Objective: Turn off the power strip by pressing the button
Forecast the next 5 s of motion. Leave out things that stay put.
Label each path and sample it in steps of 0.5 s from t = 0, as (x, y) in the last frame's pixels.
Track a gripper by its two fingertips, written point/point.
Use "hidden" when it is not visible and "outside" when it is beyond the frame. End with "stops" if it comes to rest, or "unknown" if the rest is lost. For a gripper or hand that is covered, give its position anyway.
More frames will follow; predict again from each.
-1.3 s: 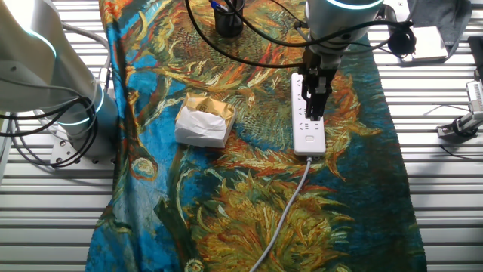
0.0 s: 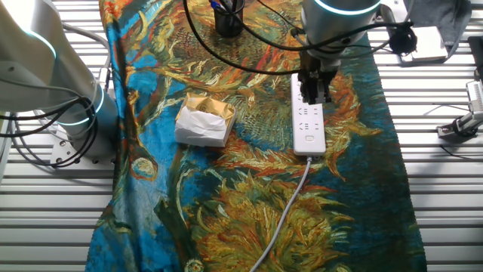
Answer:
gripper: (306, 93)/(308, 104) (304, 99)/(304, 99) (304, 99)/(304, 99) (304, 99)/(304, 99) (305, 102)/(305, 102) (316, 111)/(316, 111) (324, 121)/(324, 121) (323, 127)/(323, 127) (320, 132)/(320, 132) (318, 137)/(318, 137) (314, 137)/(314, 137)

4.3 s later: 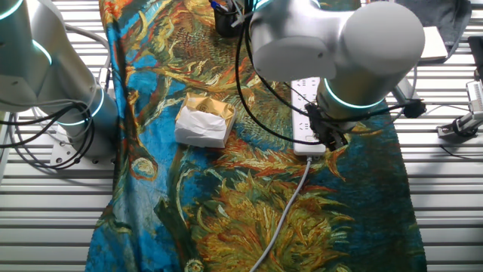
gripper: (318, 136)/(318, 136) (316, 137)/(316, 137) (313, 137)/(313, 137) (313, 137)/(313, 137) (308, 138)/(308, 138) (306, 138)/(306, 138) (306, 140)/(306, 140) (312, 139)/(312, 139) (312, 138)/(312, 138) (311, 139)/(311, 139) (310, 134)/(310, 134)

